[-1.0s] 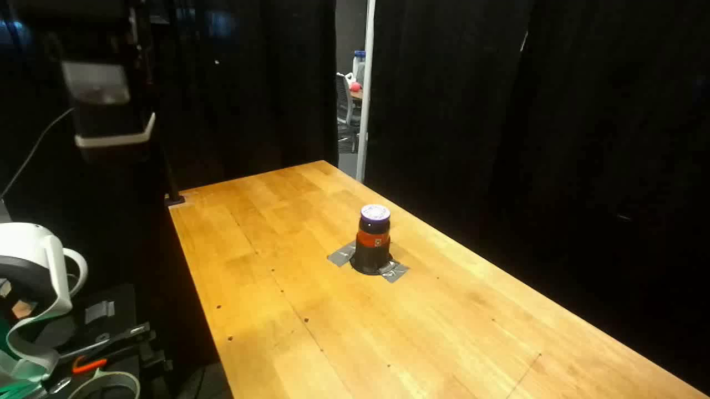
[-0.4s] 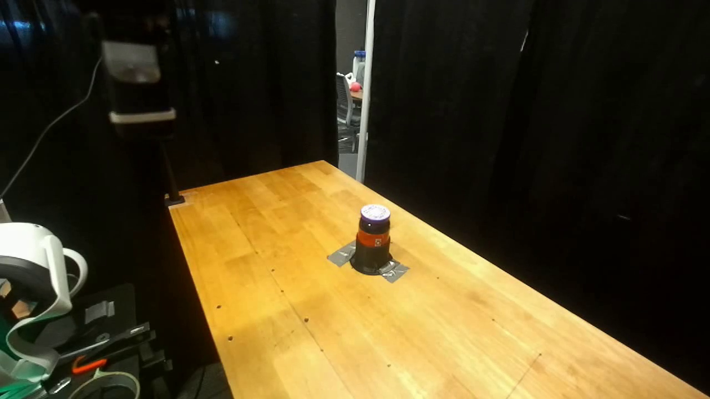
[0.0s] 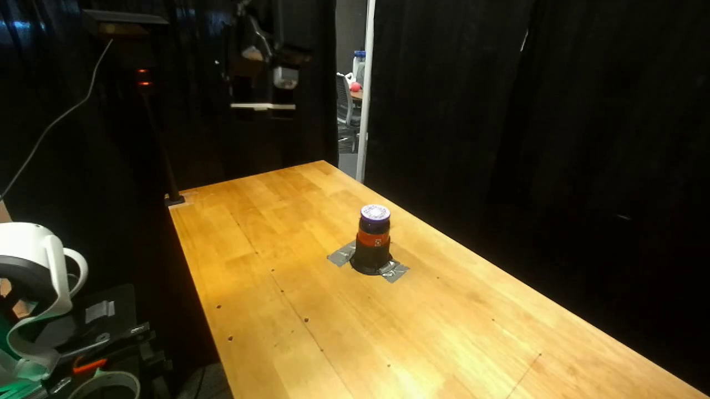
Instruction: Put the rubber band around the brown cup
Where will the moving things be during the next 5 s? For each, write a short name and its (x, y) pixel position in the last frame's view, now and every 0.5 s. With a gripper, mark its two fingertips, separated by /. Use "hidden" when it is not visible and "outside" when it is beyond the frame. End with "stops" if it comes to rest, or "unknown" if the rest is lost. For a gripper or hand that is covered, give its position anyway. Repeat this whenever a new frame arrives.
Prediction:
beige rubber band: (263, 106) (331, 142) (382, 170) (397, 191) (392, 201) (386, 210) (379, 219) (374, 217) (365, 225) (361, 234) (364, 239)
gripper: (283, 119)/(247, 123) (351, 154)/(316, 149) (397, 180)/(368, 171) (413, 202)/(386, 191) (407, 220)/(382, 206) (395, 232)/(372, 216) (390, 230)/(367, 213) (384, 228)/(363, 209) (369, 239)/(349, 217) (364, 246)/(344, 224) (368, 253)/(348, 230)

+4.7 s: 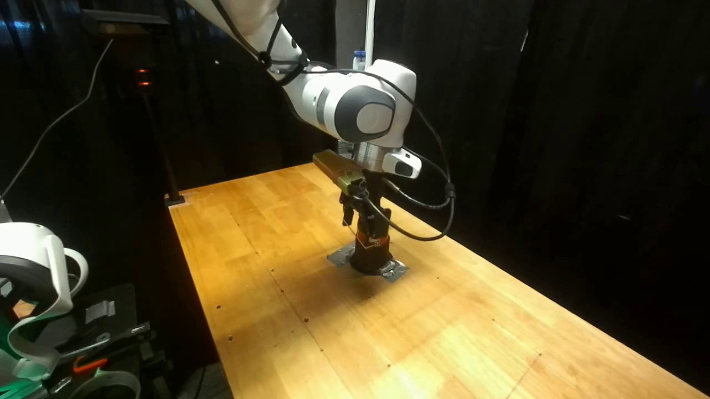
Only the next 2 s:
gripper: (367, 248)/(347, 226) (366, 253)/(348, 233) (357, 238)/(350, 230) (357, 231)/(355, 229) (372, 222)/(369, 221)

